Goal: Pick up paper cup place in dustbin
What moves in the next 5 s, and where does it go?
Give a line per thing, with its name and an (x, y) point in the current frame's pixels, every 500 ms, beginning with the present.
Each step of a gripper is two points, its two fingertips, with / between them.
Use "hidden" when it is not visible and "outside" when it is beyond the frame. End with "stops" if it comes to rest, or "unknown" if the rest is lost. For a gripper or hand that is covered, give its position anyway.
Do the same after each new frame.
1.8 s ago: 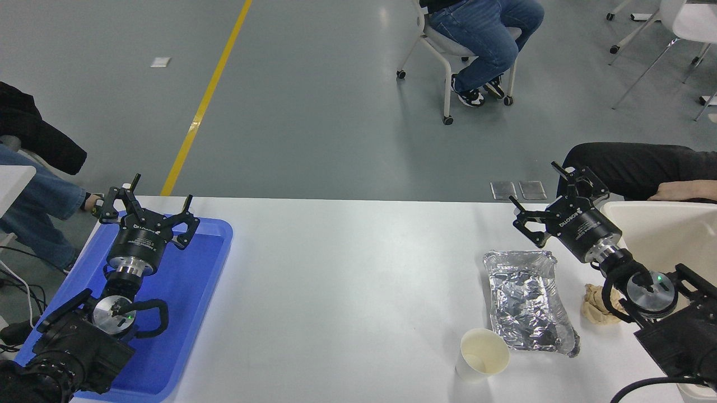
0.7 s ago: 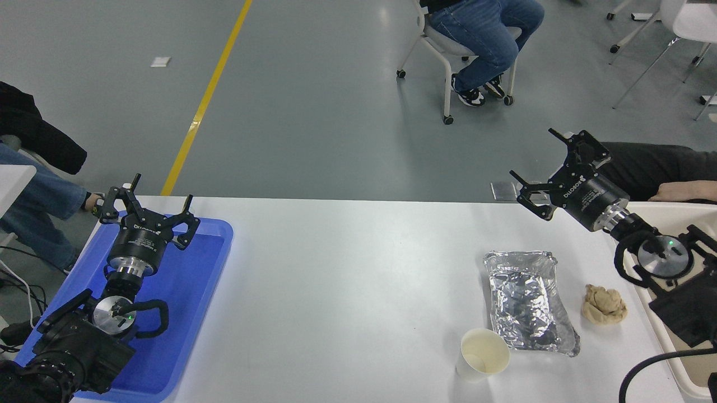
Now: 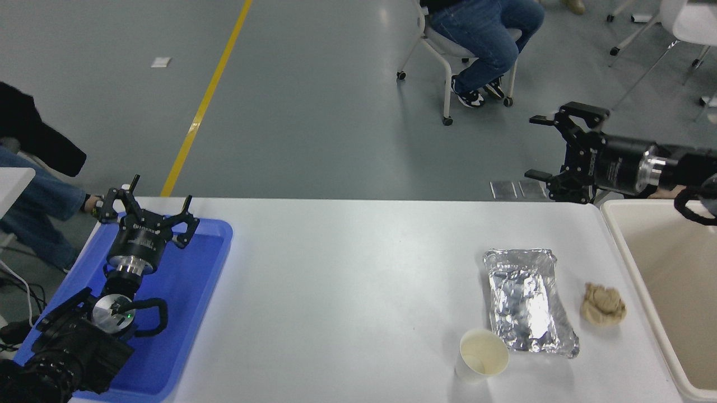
robot's right gripper: (528, 125)/(527, 175) (520, 170)/(555, 202) (532, 207)/(587, 208) (554, 233)/(618, 229) (526, 242)/(594, 240) (518, 259)/(586, 257) (520, 296)/(581, 289) (499, 315)/(552, 310) (485, 333)/(535, 333) (484, 351)/(531, 352) (493, 360)/(513, 360)

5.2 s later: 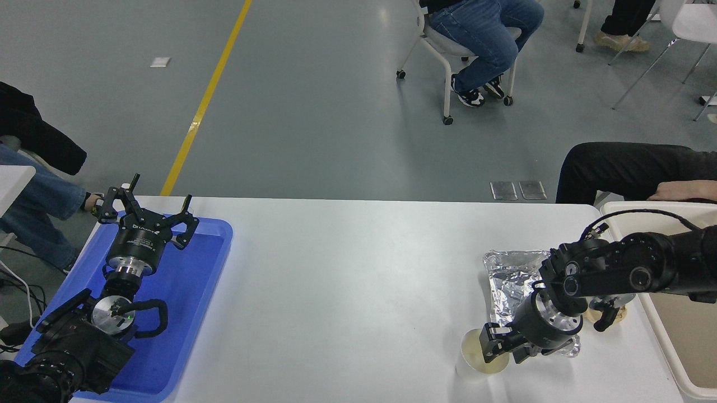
white paper cup: (482, 355) (486, 350) (502, 318) (534, 275) (572, 244) (659, 227) hidden hidden hidden (708, 272) (699, 282)
robot's right gripper: (503, 359)/(503, 359) (506, 355)/(506, 355) (521, 324)/(521, 324) (563, 264)/(563, 264) (602, 241)/(602, 241) (695, 225)/(695, 225) outside outside outside outside (698, 282)/outside

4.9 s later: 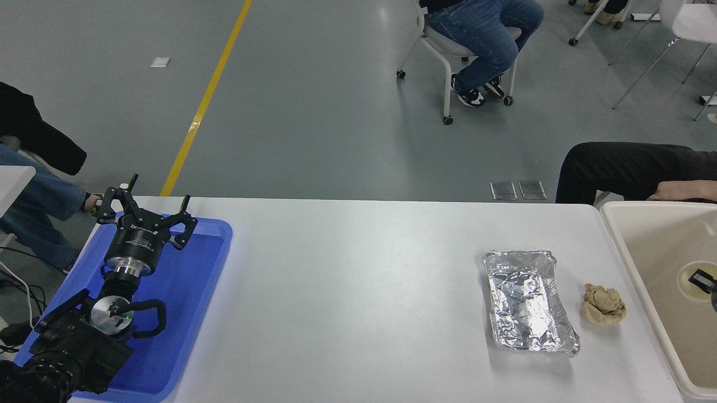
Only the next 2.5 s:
robot's right gripper: (700, 281)/outside (689, 279)/outside (648, 203)/(697, 225) (582, 199)/(636, 195) (527, 227)/(584, 222) (487, 226)/(548, 220)

